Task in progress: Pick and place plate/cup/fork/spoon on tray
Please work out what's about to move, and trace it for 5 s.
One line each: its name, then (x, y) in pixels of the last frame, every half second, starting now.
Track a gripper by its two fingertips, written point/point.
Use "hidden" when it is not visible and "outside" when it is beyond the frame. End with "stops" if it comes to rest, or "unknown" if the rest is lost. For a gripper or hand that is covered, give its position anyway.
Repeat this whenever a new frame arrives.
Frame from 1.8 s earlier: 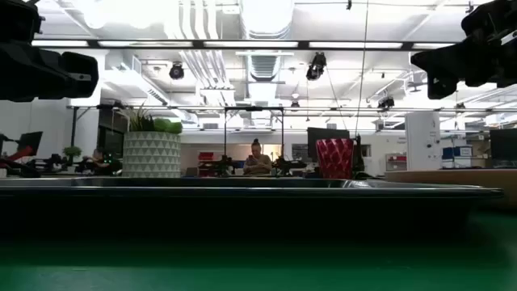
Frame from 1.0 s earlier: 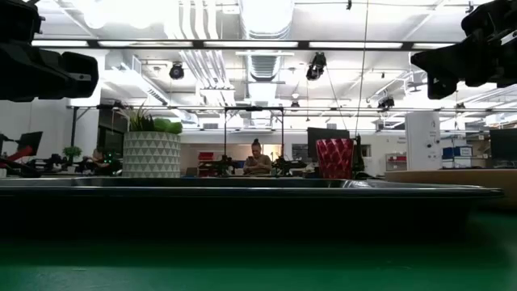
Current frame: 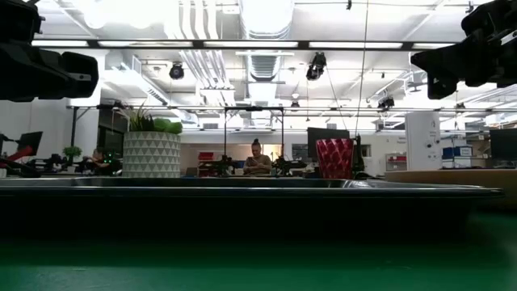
left gripper: (94, 61)/(94, 84) (95, 53)/(95, 76) (95, 42)/(94, 62) (89, 20)/(87, 31) outside outside outside outside (320, 25)/(317, 27) (327, 30)/(325, 33) (331, 64)/(328, 66)
right gripper: (411, 57)/(411, 62) (411, 57)/(411, 62) (411, 55)/(411, 60) (412, 44)/(412, 49) (418, 20)/(418, 24) (429, 2)/(429, 3) (436, 0)/(436, 0) (438, 0)/(438, 0) stops

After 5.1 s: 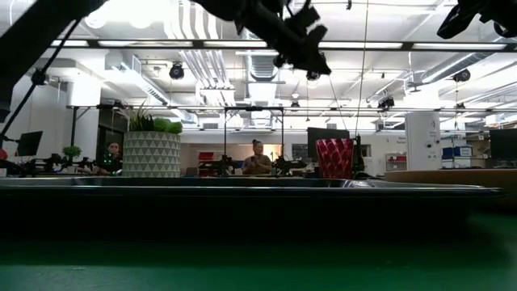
red faceted cup: (335, 162) (335, 162) (335, 162) (335, 162) (333, 162) (329, 162) (324, 161) (321, 158) (319, 141) (291, 118) (225, 111)
left gripper: (331, 72)/(328, 74) (338, 103)/(335, 104) (343, 126)/(341, 128) (339, 140)/(345, 141) (331, 143)/(342, 144) (330, 143)/(338, 144) (329, 144)/(335, 145) (328, 138)/(333, 140) (326, 117)/(330, 118) (298, 89)/(302, 90) (234, 70)/(239, 71)

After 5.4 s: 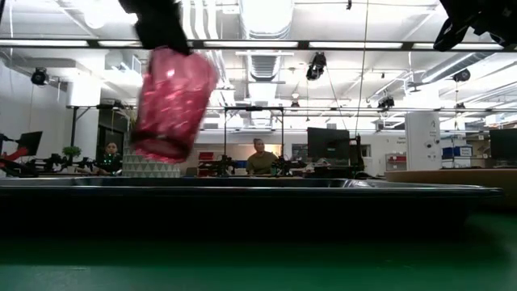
red faceted cup: (173, 105) (142, 128) (122, 145) stops
left gripper: (183, 56)/(189, 56) (157, 90)/(162, 90) (137, 111)/(143, 111) (134, 100)/(140, 99) (137, 81)/(143, 81) outside outside outside outside (206, 2)/(205, 5) (204, 9)/(202, 12)
right gripper: (434, 0)/(434, 0) (434, 0)/(434, 0) (434, 0)/(434, 0) (433, 0)/(433, 0) (422, 3)/(422, 4) (402, 14)/(401, 17) (376, 21)/(376, 24) (338, 59)/(339, 62) (306, 101)/(309, 104) (284, 137)/(286, 140) (268, 145)/(272, 149)

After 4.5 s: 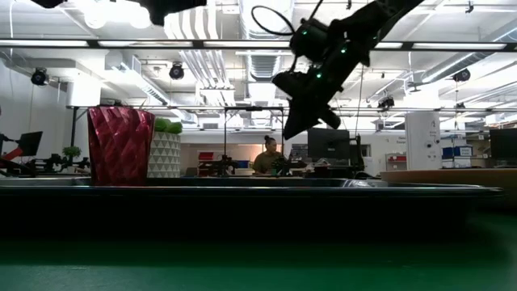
fork with red handle: hidden hidden hidden hidden hidden hidden (281, 94) (310, 132) (335, 165) (343, 178) (333, 192)
right gripper: (284, 137)/(286, 140) (268, 145)/(272, 149) (272, 164)/(278, 167) (277, 177)/(283, 180) (284, 185)/(289, 186) (274, 146)/(280, 148) (260, 97)/(267, 99) (287, 142)/(297, 139) (312, 179)/(324, 173) (326, 184)/(337, 183) (325, 193)/(343, 193)

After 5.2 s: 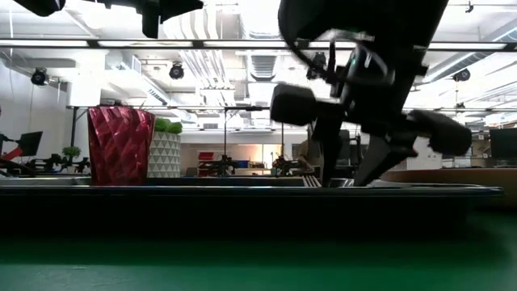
left gripper: (204, 4)/(202, 7) (204, 4)/(202, 7) (204, 4)/(202, 7) (204, 4)/(202, 7) (204, 4)/(202, 7) (204, 4)/(202, 7) (213, 17)/(210, 20) (238, 58)/(239, 60) (237, 100)/(240, 102) (227, 142)/(233, 143) (220, 175)/(229, 175)
right gripper: (325, 188)/(354, 188) (309, 155)/(314, 155) (288, 167)/(292, 167) (295, 181)/(300, 181) (301, 188)/(306, 188) (299, 164)/(304, 165) (305, 115)/(309, 117) (336, 91)/(339, 94) (351, 76)/(354, 80) (361, 63)/(364, 66) (369, 52)/(372, 55)

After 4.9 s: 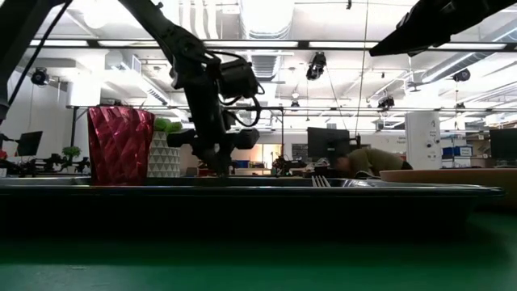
dark spoon: hidden hidden hidden hidden (241, 133) (256, 74) (256, 76) (256, 76) (254, 81) (248, 92) (243, 104)
left gripper: (220, 175)/(227, 175) (220, 177)/(233, 177) (214, 185)/(226, 185) (222, 178)/(227, 178) (244, 136)/(248, 136) (268, 74)/(273, 74) (267, 75)/(272, 74) (267, 75)/(272, 74) (266, 80)/(271, 79) (261, 93)/(266, 92) (256, 105)/(262, 104)
right gripper: (369, 52)/(372, 56) (369, 51)/(372, 54) (370, 52)/(372, 55) (373, 50)/(375, 53) (387, 43)/(389, 46) (393, 44)/(394, 48) (393, 55)/(394, 59) (393, 56)/(394, 61) (391, 51)/(393, 55) (388, 36)/(390, 40) (385, 20)/(387, 24)

